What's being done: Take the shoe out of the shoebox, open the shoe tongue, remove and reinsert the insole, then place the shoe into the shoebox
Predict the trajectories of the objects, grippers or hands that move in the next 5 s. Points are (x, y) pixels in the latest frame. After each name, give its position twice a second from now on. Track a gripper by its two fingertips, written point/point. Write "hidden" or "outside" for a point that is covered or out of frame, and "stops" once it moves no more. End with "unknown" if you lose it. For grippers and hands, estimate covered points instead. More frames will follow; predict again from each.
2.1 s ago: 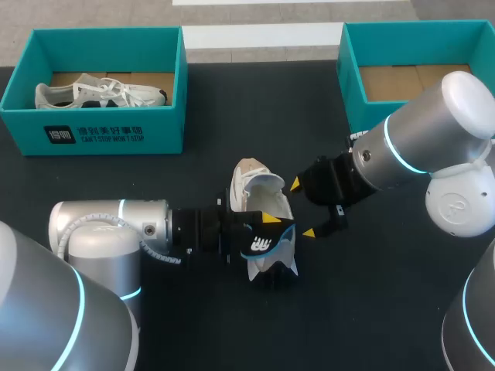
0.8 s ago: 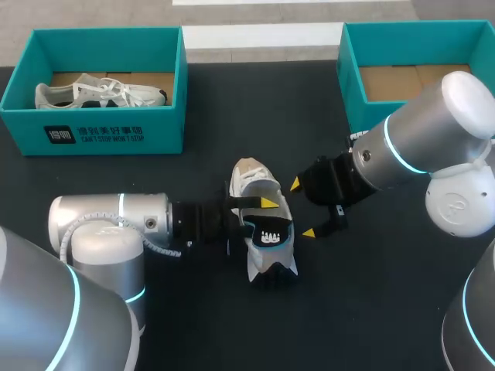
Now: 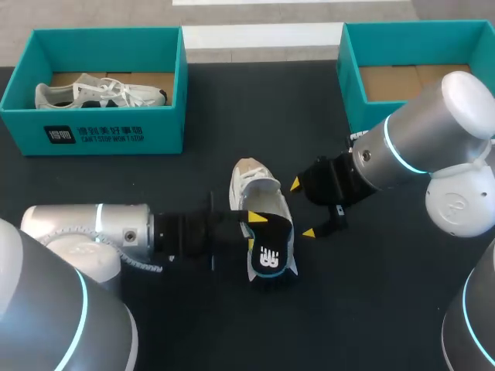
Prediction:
black insole with blue edge: (269, 242) (267, 229) (267, 219) (270, 216) (269, 212) (268, 208) stops
robot's left gripper: (266, 224)/(266, 240) (263, 235)/(263, 238) (261, 224)/(261, 226) (266, 212)/(266, 229) (268, 231)/(268, 233) (267, 227)/(267, 229) (270, 216)/(269, 231) (273, 231)/(273, 235) (268, 229)/(268, 231) (269, 221)/(268, 233) (266, 220)/(265, 232)

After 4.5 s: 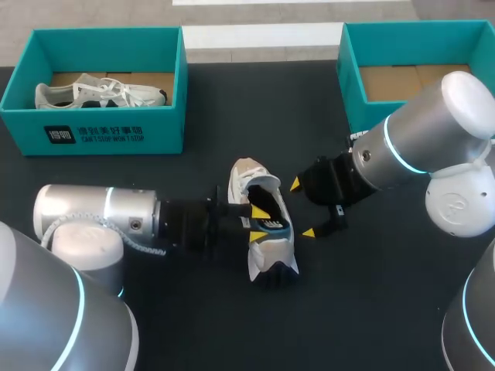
robot's left gripper: (269, 221)/(268, 233) (266, 220)/(265, 232) (255, 217)/(253, 231) (251, 204)/(246, 219) (269, 189)/(255, 208) (277, 182)/(240, 206) (282, 185)/(235, 200) (273, 188)/(225, 196) (265, 207)/(244, 211) (262, 229)/(261, 229) (263, 224)/(263, 224)
robot's right gripper: (306, 234)/(295, 196) (306, 234)/(295, 196) (306, 234)/(295, 196) (306, 234)/(295, 196) (306, 234)/(295, 196) (310, 228)/(302, 189) (352, 210)/(336, 174) (390, 183)/(371, 148) (396, 180)/(377, 145) stops

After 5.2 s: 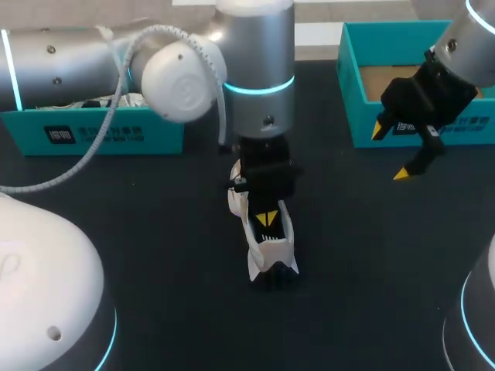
robot's left gripper: (266, 224)/(265, 225) (268, 232)/(267, 233) (267, 245)/(267, 245) (271, 246)/(271, 246) (273, 251)/(272, 251) (266, 219)/(265, 219) (273, 207)/(253, 213) (282, 204)/(242, 213) (281, 190)/(241, 201) (270, 194)/(252, 198) (270, 203)/(253, 207)

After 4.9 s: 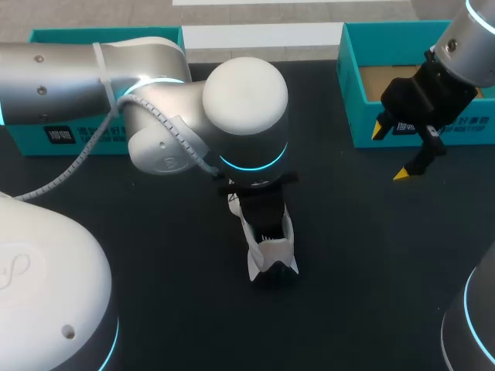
beige and white sneaker: (264, 222) (264, 222) (264, 222) (264, 222) (264, 222) (264, 222) (264, 222) (264, 222) (257, 196) (248, 165) (240, 133)
robot's left gripper: (268, 203)/(252, 207) (269, 207)/(253, 210) (266, 185)/(242, 199) (266, 173)/(244, 207) (258, 188)/(251, 226) (266, 227)/(267, 261) (274, 241)/(278, 268) (276, 257)/(280, 280) (274, 276)/(276, 282) (262, 249)/(262, 255) (234, 180)/(233, 186)

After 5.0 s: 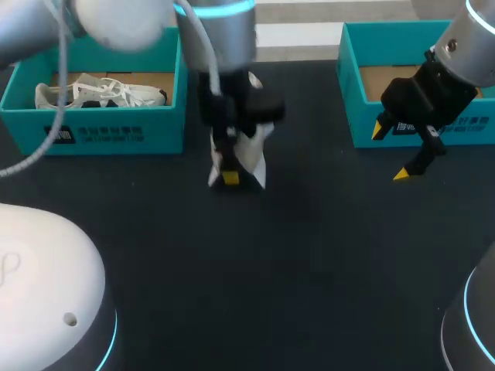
beige and white sneaker: (240, 133) (233, 116) (210, 80) (147, 40) (71, 25) (43, 20) (37, 16) (33, 12) (29, 8) (29, 5) (42, 6)
black insole with blue edge: hidden hidden (210, 69) (141, 30) hidden hidden hidden hidden hidden hidden hidden
robot's left gripper: (234, 180)/(233, 186) (222, 146)/(221, 152) (197, 119)/(195, 124) (121, 77)/(117, 81) (42, 54)/(37, 58) (12, 47)/(7, 51) (11, 43)/(6, 47) (12, 26)/(8, 30) (13, 23)/(10, 26) (1, 24)/outside outside

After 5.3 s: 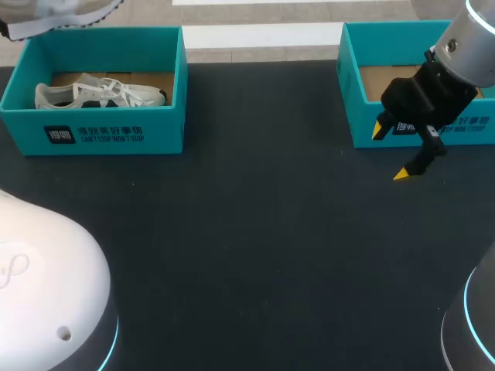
beige and white sneaker: (54, 7) (66, 16) (69, 21) (75, 27) (92, 42) (95, 49) (98, 57) (102, 63) (107, 66) stops
robot's left gripper: outside (1, 22)/outside (4, 25)/outside (16, 32)/(8, 32) (35, 49)/(28, 49) (37, 53)/(30, 52) (43, 64)/(36, 63) (54, 75)/(48, 74) (59, 82)/(53, 82) (59, 85)/(53, 84) (58, 89)/(51, 88)

